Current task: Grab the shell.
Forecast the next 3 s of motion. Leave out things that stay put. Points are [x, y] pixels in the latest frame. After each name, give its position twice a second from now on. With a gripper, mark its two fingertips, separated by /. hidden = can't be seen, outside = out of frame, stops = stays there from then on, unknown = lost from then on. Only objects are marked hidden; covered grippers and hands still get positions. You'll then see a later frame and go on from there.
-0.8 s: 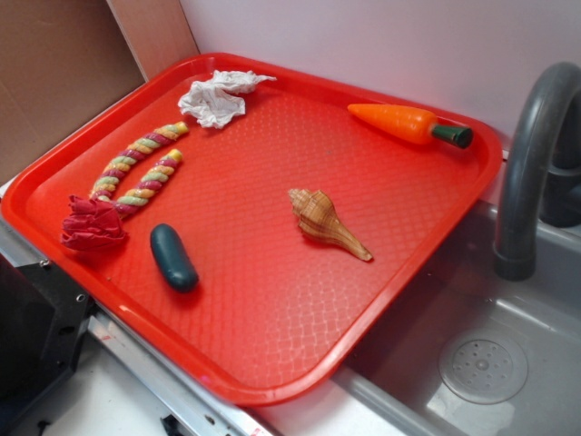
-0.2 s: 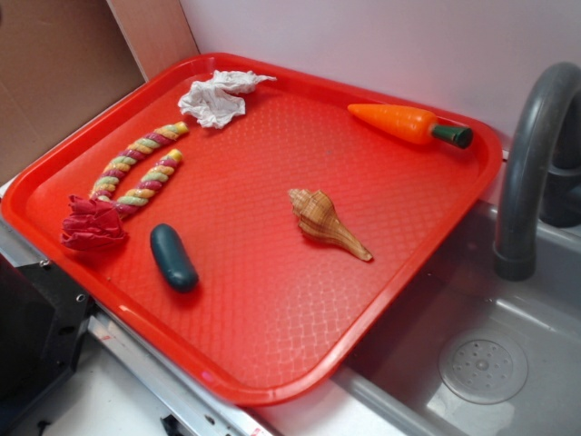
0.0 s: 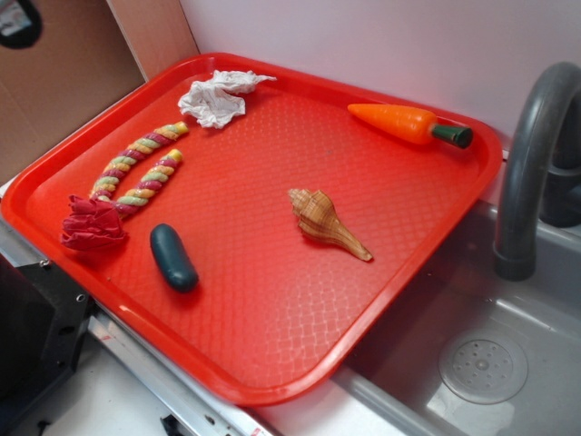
tan spiral seashell: [326, 223] [326, 223] [326, 223] [326, 222] [328, 221] [335, 217] [307, 192]
robot's right gripper: outside/[47, 21] [231, 14]/[204, 77] [326, 106]/[264, 158] [348, 165]/[294, 212] [344, 188]/[294, 232] [353, 199]/[316, 238] [310, 171]/[290, 215]

